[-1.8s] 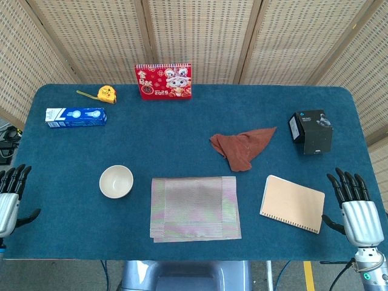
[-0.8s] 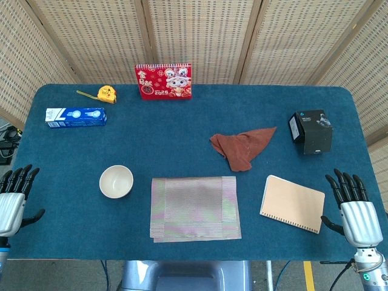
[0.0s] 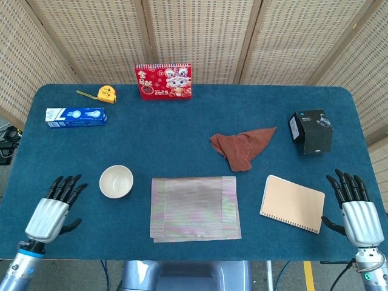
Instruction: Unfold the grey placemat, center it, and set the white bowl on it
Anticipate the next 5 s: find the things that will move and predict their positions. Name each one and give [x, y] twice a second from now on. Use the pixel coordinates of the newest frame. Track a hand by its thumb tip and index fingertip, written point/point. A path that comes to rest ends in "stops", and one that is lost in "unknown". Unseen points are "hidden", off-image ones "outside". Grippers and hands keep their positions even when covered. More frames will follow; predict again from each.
left robot hand: [81, 219]/[87, 185] [111, 228]/[120, 192] [134, 233]/[145, 205] [145, 235]/[153, 222] [150, 237]/[156, 228] [151, 237]/[155, 231] [150, 235]/[152, 231] [149, 232]/[151, 229] [150, 223]/[151, 220] [151, 193]/[152, 189] [150, 161]/[151, 158]
right robot hand: [322, 216]/[327, 176] [323, 216]/[330, 175] [324, 216]/[331, 175] [324, 215]/[331, 174] [325, 215]/[333, 173] [325, 215]/[334, 173] [325, 215]/[333, 174] [324, 216]/[332, 174] [324, 215]/[333, 173] [326, 214]/[335, 172] [328, 213]/[337, 171]

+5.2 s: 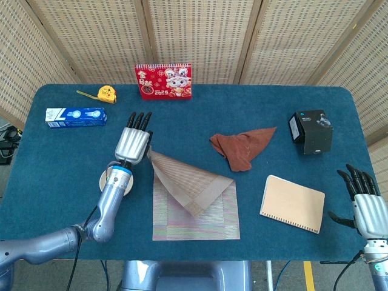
grey placemat: [193, 202] [193, 200] [193, 195] [195, 182] stops
left robot hand: [149, 150]/[149, 146] [149, 146]/[151, 141] [149, 141]/[152, 130] [149, 139]/[155, 106] [126, 150]/[133, 113] [84, 185]/[88, 144] [58, 215]/[57, 173] [47, 221]/[42, 178] [44, 219]/[38, 176] stops
right robot hand: [329, 212]/[338, 170] [326, 213]/[335, 172] [325, 214]/[332, 173] [325, 214]/[332, 173] [323, 215]/[330, 173] [320, 217]/[326, 176] [310, 226]/[309, 185] [287, 241]/[276, 204] [250, 249]/[237, 219] [239, 242]/[229, 215] [234, 236]/[225, 214]

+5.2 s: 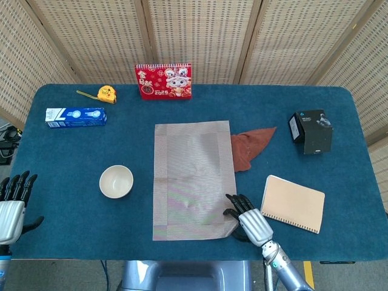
grey placemat: [195, 182] [195, 182] [196, 183] [197, 183] [202, 184] [210, 185] [221, 185] [231, 183] [232, 181] [234, 180] [236, 182]
right robot hand: [232, 234]/[224, 214] [230, 236]/[225, 222] [232, 235]/[230, 226] [238, 233]/[236, 225] [250, 225]/[248, 217] [266, 213]/[264, 203] [282, 195]/[279, 185] [293, 177]/[290, 168] [292, 169]/[289, 159] [298, 163]/[299, 141] [310, 174]/[317, 132]

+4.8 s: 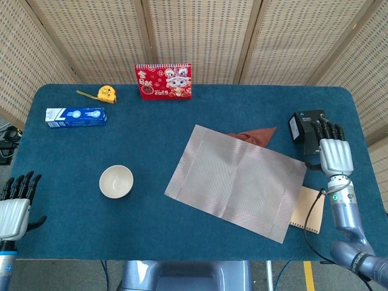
white bowl: [116, 182] [116, 182] [116, 182] [116, 182] [116, 182] [116, 179] [116, 171] [105, 161] [93, 144] [92, 139] [93, 144]
left robot hand: [46, 217]/[41, 175] [49, 217]/[44, 176] [54, 216]/[51, 175] [77, 208]/[79, 184] [98, 202]/[102, 187] [106, 194]/[110, 185] [104, 182]/[107, 174] [95, 172]/[96, 163] [82, 156]/[84, 147] [83, 150]/[85, 142] [84, 158]/[87, 138]
right robot hand: [306, 164]/[312, 121] [318, 190]/[326, 149] [316, 208]/[323, 166] stops

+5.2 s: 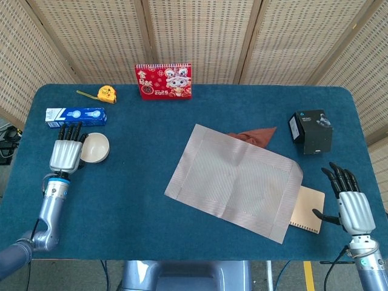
grey placemat: [235, 182] [235, 182] [235, 182] [235, 182] [235, 182] [235, 182] [235, 182] [235, 183] [231, 189] [222, 192] [202, 196]
left robot hand: [84, 164]/[87, 135] [108, 176]/[116, 145] [139, 190]/[155, 162] [158, 197]/[176, 173] [165, 193]/[181, 172] [169, 193]/[184, 172] [169, 194]/[184, 175] [174, 191]/[185, 178] [172, 190]/[180, 181] [162, 190]/[169, 181] [143, 197]/[149, 189]

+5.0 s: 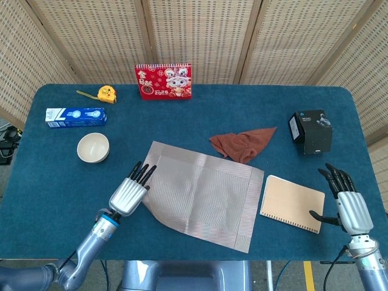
grey placemat: [202, 196] [192, 205] [189, 208] stops
white bowl: [93, 148] [93, 148] [93, 148] [93, 148] [93, 148] [93, 148] [93, 148] [93, 148] [97, 149] [112, 153] [129, 156]
left robot hand: [143, 197]/[149, 189] [136, 220]/[143, 211] [130, 233]/[137, 225] [122, 229]/[142, 198] [95, 205]/[106, 175] [77, 183]/[81, 158] [79, 173]/[82, 153] [86, 168]/[89, 154] [91, 166]/[92, 160] [104, 169]/[105, 165] [119, 172]/[121, 167]

